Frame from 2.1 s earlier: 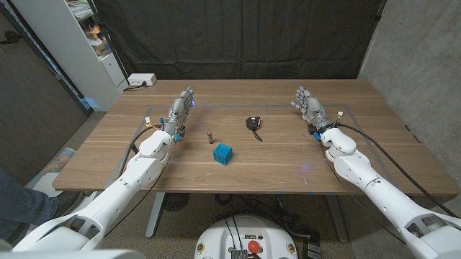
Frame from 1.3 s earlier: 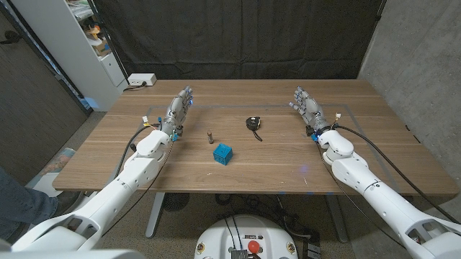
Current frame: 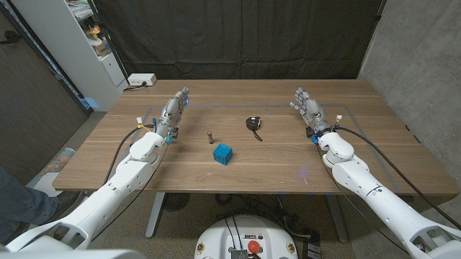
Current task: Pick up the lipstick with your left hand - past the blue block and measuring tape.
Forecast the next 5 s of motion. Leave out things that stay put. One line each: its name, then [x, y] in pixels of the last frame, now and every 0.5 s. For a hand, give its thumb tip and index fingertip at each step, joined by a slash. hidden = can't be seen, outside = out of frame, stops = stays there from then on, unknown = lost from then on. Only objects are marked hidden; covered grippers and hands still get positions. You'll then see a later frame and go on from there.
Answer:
left robot hand: [187, 94]/[185, 88] [186, 94]/[185, 87] [185, 94]/[186, 87] [185, 94]/[186, 87] [188, 94]/[187, 89] [193, 97]/[189, 91] [195, 102]/[189, 95] [197, 107]/[190, 99] [198, 112]/[191, 102] [199, 117]/[192, 104] [199, 119]/[193, 105]

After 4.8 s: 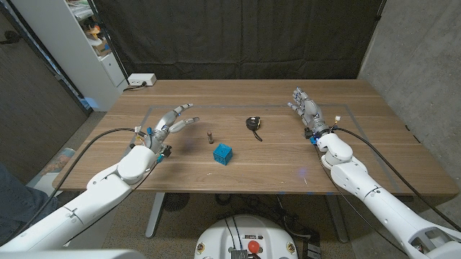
left robot hand: [199, 119]/[192, 105] [199, 120]/[193, 105] [200, 123]/[194, 108] [201, 126]/[196, 110] [202, 128]/[197, 113] [203, 130]/[198, 115] [202, 131]/[197, 116] [202, 133]/[198, 118] [204, 135]/[202, 120] [207, 135]/[205, 121] [209, 136]/[207, 122]

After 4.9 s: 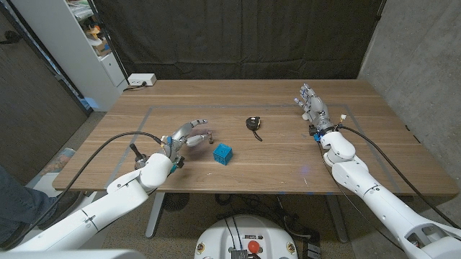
small metallic lipstick tube: [210, 137] [210, 137] [210, 137] [210, 137] [210, 137] [209, 136] [209, 135] [208, 134] [207, 129] [206, 124] [205, 119]
left robot hand: [209, 135]/[207, 122] [210, 137]/[208, 123] [210, 138]/[211, 124] [211, 138]/[212, 126] [209, 136]/[212, 128] [209, 135]/[211, 129] [209, 135]/[210, 128] [208, 134]/[210, 126] [207, 129]/[209, 122] [206, 124]/[208, 117] [205, 119]/[207, 112]

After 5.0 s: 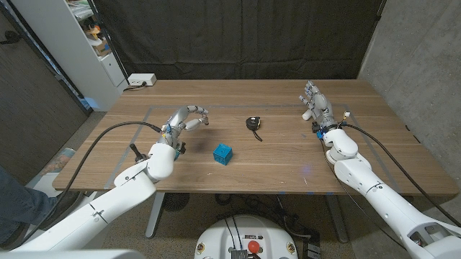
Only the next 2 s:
small metallic lipstick tube: [205, 119] [204, 113] [203, 108] [203, 104] [203, 101]
left robot hand: [205, 119]/[207, 112] [204, 114]/[206, 107] [203, 109]/[205, 102] [203, 104]/[205, 97] [203, 101]/[205, 94]

